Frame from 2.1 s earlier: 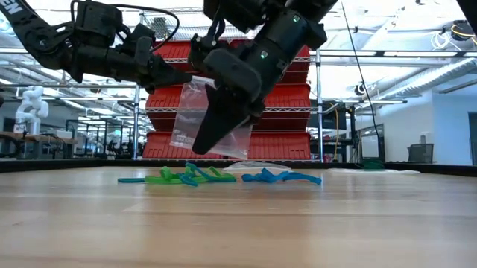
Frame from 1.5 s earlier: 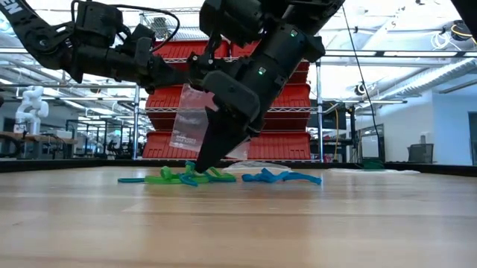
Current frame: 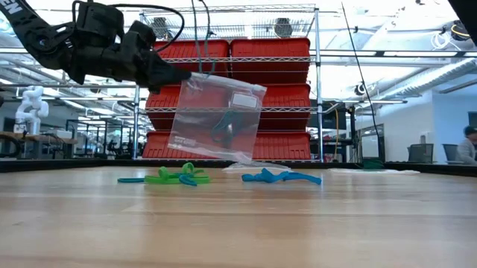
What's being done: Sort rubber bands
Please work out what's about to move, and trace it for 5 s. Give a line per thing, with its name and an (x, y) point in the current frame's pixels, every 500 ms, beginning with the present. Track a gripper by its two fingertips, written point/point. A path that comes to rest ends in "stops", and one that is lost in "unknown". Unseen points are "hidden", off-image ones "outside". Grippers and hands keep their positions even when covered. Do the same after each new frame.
teal rubber band: (203, 39) (210, 38) (216, 38) (219, 35) (217, 33) (218, 32) (220, 31) (220, 32) (221, 34) (225, 43) (227, 72)
robot's right gripper: outside outside outside outside outside outside outside outside outside (216, 0)/(216, 0) (218, 47)/(218, 47)

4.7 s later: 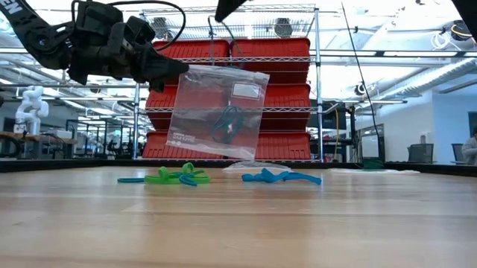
clear zip bag: (219, 112) (219, 111) (211, 113) (209, 114) (212, 115) (215, 117) (216, 117) (216, 117) (217, 115) (216, 113) (216, 111)
teal rubber band: (227, 49) (227, 88) (223, 98) (221, 89) (220, 67) (219, 45) (219, 34) (217, 31) stops
teal rubber band: (227, 124) (227, 123) (220, 126) (218, 128) (221, 130) (224, 131) (224, 132) (224, 131) (224, 130) (224, 128) (224, 125)
robot's right gripper: (217, 21)/(217, 21) (216, 60)/(216, 60) (219, 72)/(219, 72) (215, 53)/(215, 53) (212, 1)/(212, 1) outside outside stops

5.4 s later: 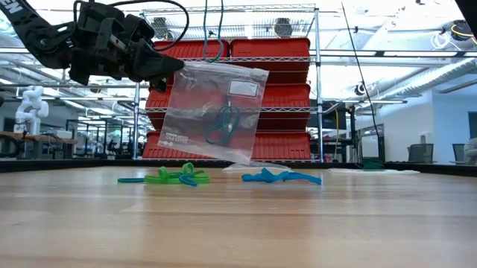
teal rubber band: (213, 30) (216, 30) (216, 30) (217, 31) (209, 50) (204, 74) (203, 94) (203, 114) (203, 130) (204, 140) (202, 141)
robot's right gripper: outside outside outside outside outside (209, 52)/(209, 52) (210, 54)/(210, 54) (214, 65)/(215, 66) (237, 38)/(240, 47) (215, 80)/(218, 90) (170, 150)/(178, 156)

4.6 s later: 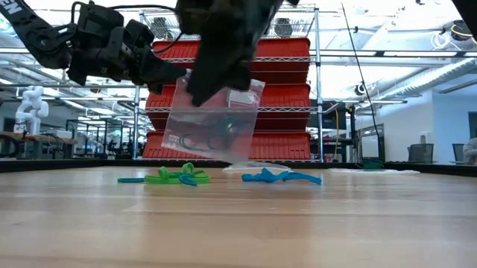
teal rubber band: (158, 179) (158, 179) (157, 180) (158, 131) (159, 81) (189, 64) (227, 54) (227, 54) (227, 56) (221, 65) (213, 79)
robot's right gripper: (189, 90)/(194, 102) (169, 156)/(178, 161) (171, 177)/(179, 179) (177, 166)/(177, 166) (166, 73)/(166, 73) (219, 42)/(219, 42) (230, 40)/(230, 40) (227, 41)/(227, 41) (228, 42)/(228, 42) (219, 53)/(219, 53) (205, 62)/(205, 62)

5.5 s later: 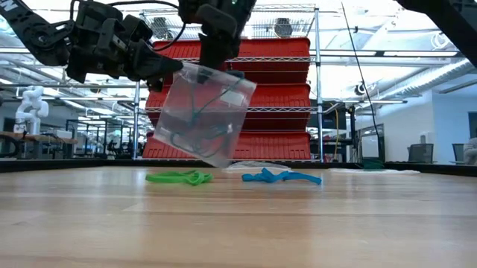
clear zip bag: (206, 112) (209, 114) (201, 119) (177, 130) (170, 123) (167, 126) (156, 157) (157, 167) stops
clear zip bag: (256, 167) (256, 167) (256, 167) (256, 167) (256, 167) (256, 167) (256, 167) (259, 167) (270, 162) (261, 137) (252, 112)
teal rubber band: (192, 141) (196, 143) (191, 146) (172, 154) (165, 144) (163, 143) (156, 166) stops
teal rubber band: (209, 95) (214, 119) (206, 139) (180, 152) (171, 145) (169, 143) (162, 166) stops
teal rubber band: (212, 138) (217, 137) (209, 142) (183, 153) (175, 146) (173, 144) (165, 166) stops
robot's left gripper: (182, 66)/(182, 66) (182, 66)/(182, 66) (185, 88)/(185, 88) (183, 79)/(183, 79) (170, 74)/(170, 74) (157, 105)/(157, 105) (152, 126)/(155, 127) (162, 102)/(167, 102) (171, 98)/(174, 96) (198, 53)/(194, 47) (207, 55)/(202, 48)
robot's right gripper: (198, 81)/(199, 81) (200, 66)/(203, 69) (247, 42)/(248, 43) (262, 107)/(262, 107) (281, 113)/(281, 113) (283, 110)/(283, 110) (263, 133)/(265, 133) (256, 169)/(259, 165) (264, 149)/(264, 149) (260, 64)/(260, 64) (257, 61)/(257, 61)

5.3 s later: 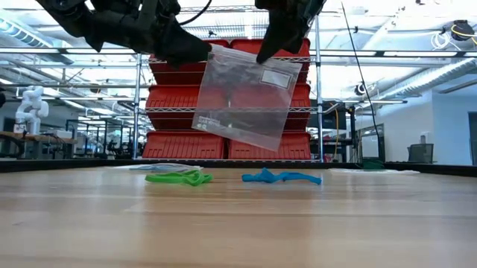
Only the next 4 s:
clear zip bag: (247, 97) (247, 99) (247, 100) (246, 101) (252, 107) (262, 114) (259, 112) (254, 112) (247, 115)
robot's left gripper: (213, 56)/(211, 49) (213, 57)/(213, 57) (213, 57)/(213, 57) (213, 58)/(213, 58) (214, 57)/(214, 57) (218, 67)/(217, 64) (225, 62)/(225, 58) (225, 59)/(225, 59) (225, 56)/(225, 56)
robot's right gripper: (257, 61)/(257, 61) (259, 61)/(259, 62) (232, 36)/(234, 43) (218, 51)/(221, 56) (230, 65)/(231, 66) (232, 64)/(232, 65) (231, 62)/(231, 62) (231, 62)/(231, 62) (263, 83)/(263, 83)

